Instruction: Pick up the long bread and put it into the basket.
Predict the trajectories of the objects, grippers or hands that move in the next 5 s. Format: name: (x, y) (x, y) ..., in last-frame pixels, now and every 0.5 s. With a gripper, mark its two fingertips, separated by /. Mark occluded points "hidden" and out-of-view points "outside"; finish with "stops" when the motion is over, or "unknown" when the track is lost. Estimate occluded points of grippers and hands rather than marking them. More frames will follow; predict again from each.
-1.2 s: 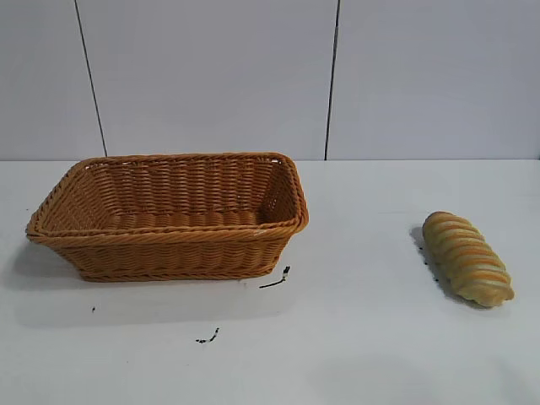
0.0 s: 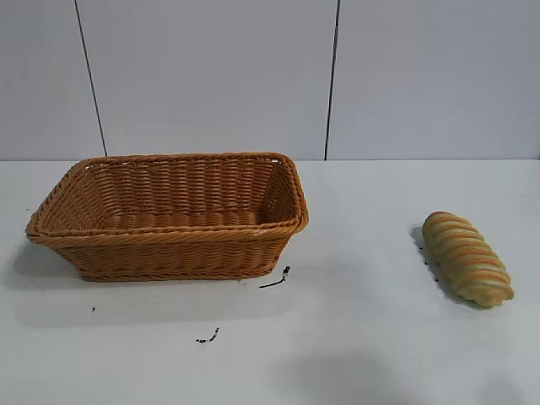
long striped bread: (467, 258) (467, 258) (467, 258) (467, 258) (469, 242) (468, 179) (412, 90) (251, 76) (169, 125) (156, 182) (157, 203)
black robot gripper: outside (532, 173)/(538, 173) (474, 212)/(520, 210) (419, 252)/(501, 249) (434, 251)/(493, 244) (450, 187)/(483, 177) (395, 102)/(426, 90) (243, 93)/(264, 79) (175, 147)/(182, 132) (166, 208)/(169, 190) (158, 188)/(178, 167)

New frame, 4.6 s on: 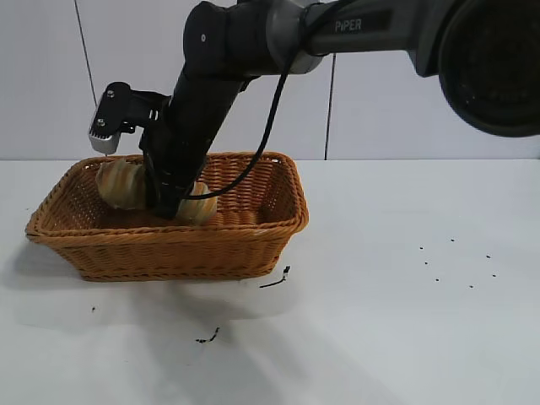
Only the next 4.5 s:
long striped bread: (156, 193) (157, 205) (158, 217) stops
black robot gripper: (166, 219)/(170, 202) (156, 180)/(180, 159) (146, 140)/(190, 116) (252, 111)/(305, 98) (368, 100)/(427, 99) (414, 109)/(477, 111) (443, 113)/(515, 116) outside outside outside

